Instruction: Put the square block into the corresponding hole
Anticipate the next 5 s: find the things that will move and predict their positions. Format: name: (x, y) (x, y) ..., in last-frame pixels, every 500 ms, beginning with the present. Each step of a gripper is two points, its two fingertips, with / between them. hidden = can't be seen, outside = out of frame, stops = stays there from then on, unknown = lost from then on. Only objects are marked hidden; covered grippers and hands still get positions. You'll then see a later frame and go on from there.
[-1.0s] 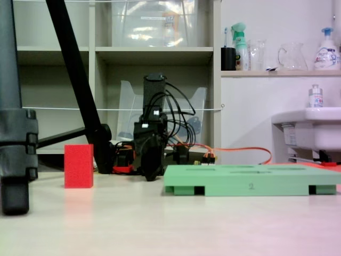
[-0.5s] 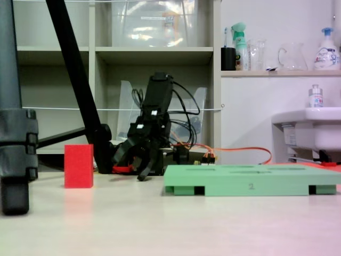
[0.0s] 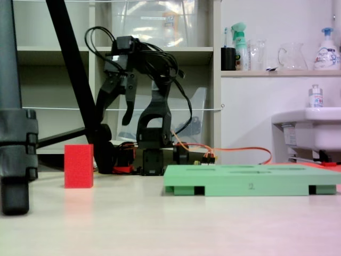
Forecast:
red square block: (79, 166) (82, 165) (84, 165) (88, 157) (110, 145) (155, 145) (201, 146) (204, 147) (204, 148) (204, 163) (200, 166)
gripper: (102, 127)/(118, 128) (70, 130)/(103, 132) (56, 154)/(94, 154) (74, 165)/(95, 164) (120, 129)/(140, 129) (176, 133)/(197, 131) (189, 146)/(210, 144) (193, 150)/(214, 148) (192, 148)/(213, 147) (191, 165)/(212, 165) (180, 119)/(210, 115)

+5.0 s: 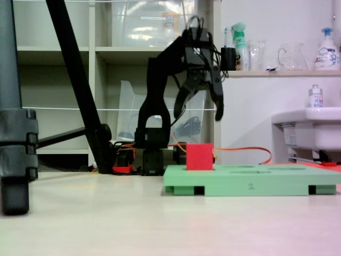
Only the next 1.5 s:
gripper: (180, 119)/(210, 115) (131, 68)/(158, 77) (124, 135)/(140, 150) (140, 170)/(146, 184)

